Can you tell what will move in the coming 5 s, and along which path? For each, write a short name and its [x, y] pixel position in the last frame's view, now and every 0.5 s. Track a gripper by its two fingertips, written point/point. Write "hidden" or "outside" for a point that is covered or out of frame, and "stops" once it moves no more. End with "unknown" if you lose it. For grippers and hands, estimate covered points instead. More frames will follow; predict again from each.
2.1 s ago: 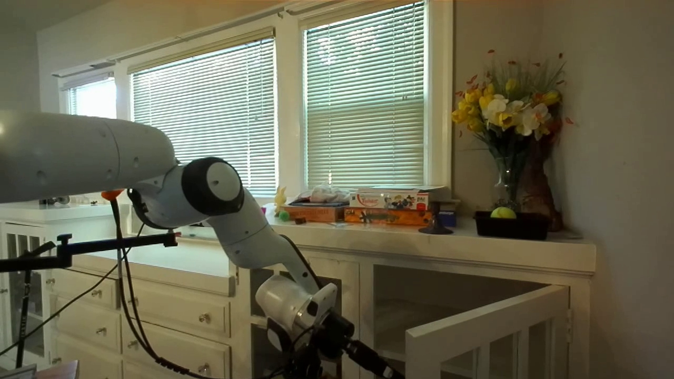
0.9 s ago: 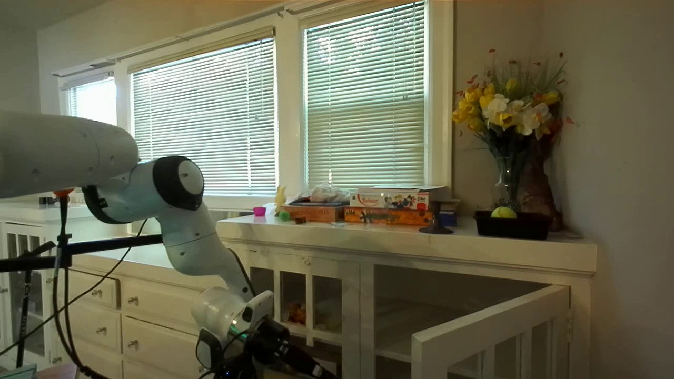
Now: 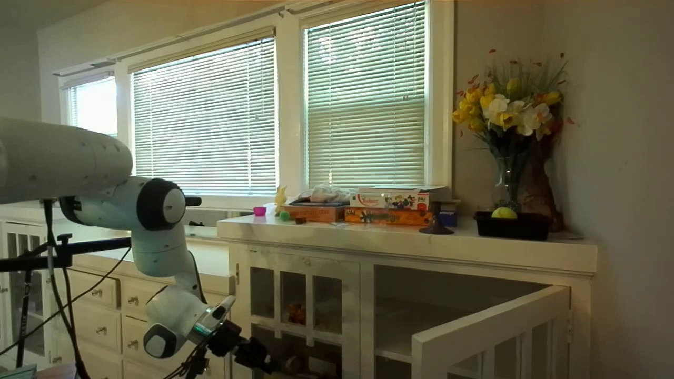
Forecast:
gripper: [277, 364]/[273, 367] [259, 355]/[259, 355] [268, 353]/[268, 353] [290, 371]/[290, 371] outside outside outside outside outside outside outside

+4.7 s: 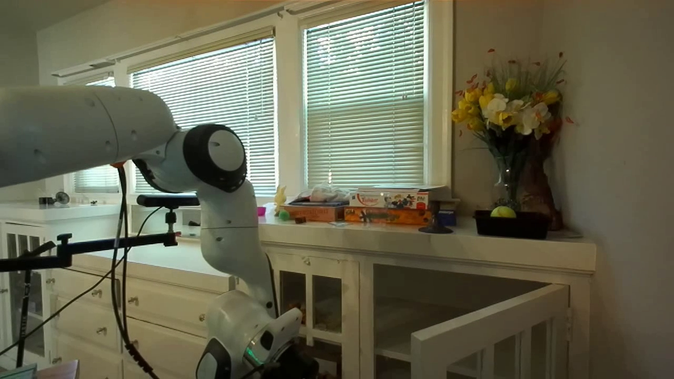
white glass-paned cabinet door: [496, 342] [496, 342] [496, 342] [496, 342] [499, 343] [519, 344] [543, 344] [548, 342] [554, 341] [554, 341] [561, 342]
gripper: outside outside outside [398, 373]/[398, 373] [412, 355]/[412, 355] [435, 372]/[435, 371] [537, 347]/[537, 347] [581, 358]/[581, 358] [512, 324]/[513, 324] [479, 337]/[479, 337] outside

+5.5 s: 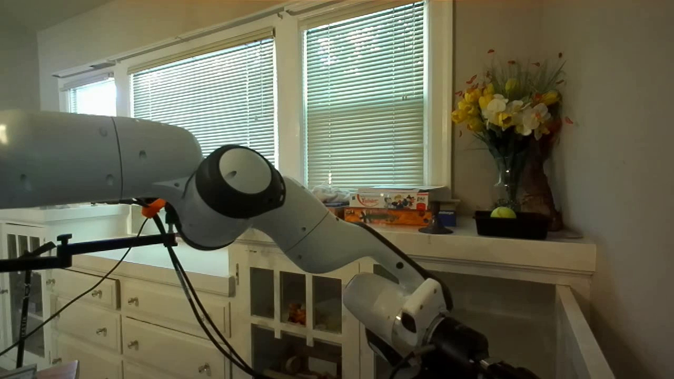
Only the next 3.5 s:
gripper: outside outside outside outside [464, 363]/[464, 363] [469, 375]/[469, 375] [476, 376]/[476, 376] [459, 363]/[458, 363]

